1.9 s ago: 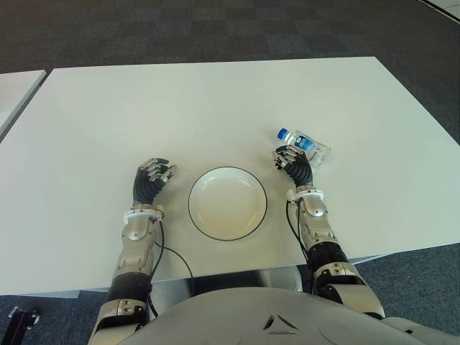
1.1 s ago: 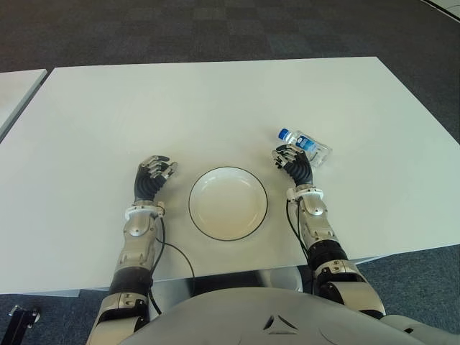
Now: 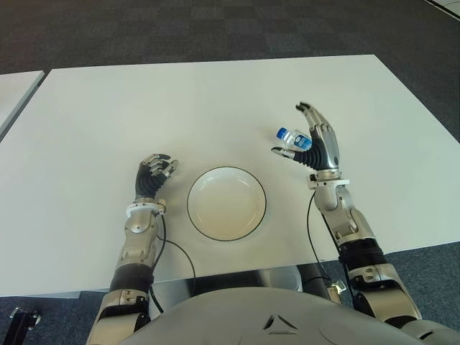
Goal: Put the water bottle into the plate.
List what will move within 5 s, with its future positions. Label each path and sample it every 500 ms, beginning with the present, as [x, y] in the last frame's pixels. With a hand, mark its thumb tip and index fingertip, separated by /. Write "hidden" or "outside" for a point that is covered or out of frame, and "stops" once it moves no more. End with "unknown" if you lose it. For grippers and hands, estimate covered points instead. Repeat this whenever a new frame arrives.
right robot hand: [272, 149]/[296, 107] [276, 132]/[309, 79] [280, 129]/[308, 93] [280, 134]/[304, 111] [279, 145]/[301, 126] [282, 151]/[304, 129] [283, 154]/[303, 129] [283, 154]/[304, 130] [285, 153]/[307, 130] [286, 151]/[309, 130] [285, 147]/[309, 128]

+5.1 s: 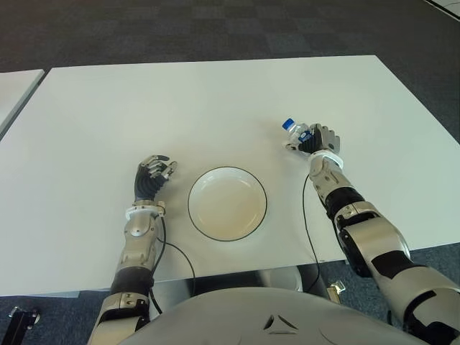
clear water bottle with blue cap: [305, 139] [296, 133] [277, 135] [251, 144] [231, 171] [226, 193] [226, 196] [225, 200] stops
right robot hand: [285, 146]/[309, 128] [274, 141]/[298, 116] [255, 149]/[273, 117] [232, 167]/[240, 126] [221, 197]/[217, 156] [224, 218]/[212, 180] [228, 221]/[213, 185] [227, 226]/[208, 188] [226, 229]/[198, 185] [221, 229]/[198, 181] [216, 228]/[196, 176]

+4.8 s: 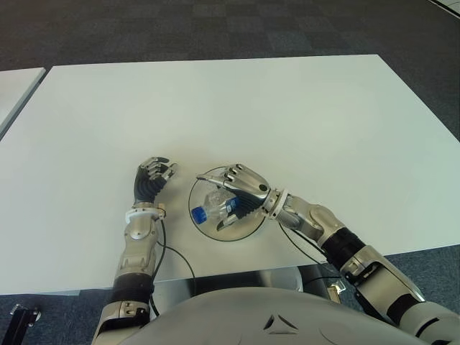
clear water bottle with blue cap: [226, 201] [229, 202] [231, 203] [231, 202] [230, 197] [229, 192] stops
right robot hand: [217, 229]/[196, 177] [215, 226]/[195, 174] [214, 224]/[194, 172] [214, 222]/[196, 168] [214, 208]/[204, 155] [214, 195]/[213, 141] [231, 179]/[234, 138] [253, 161]/[259, 139] [274, 144]/[283, 139] [277, 144]/[287, 141] [276, 148]/[285, 144]

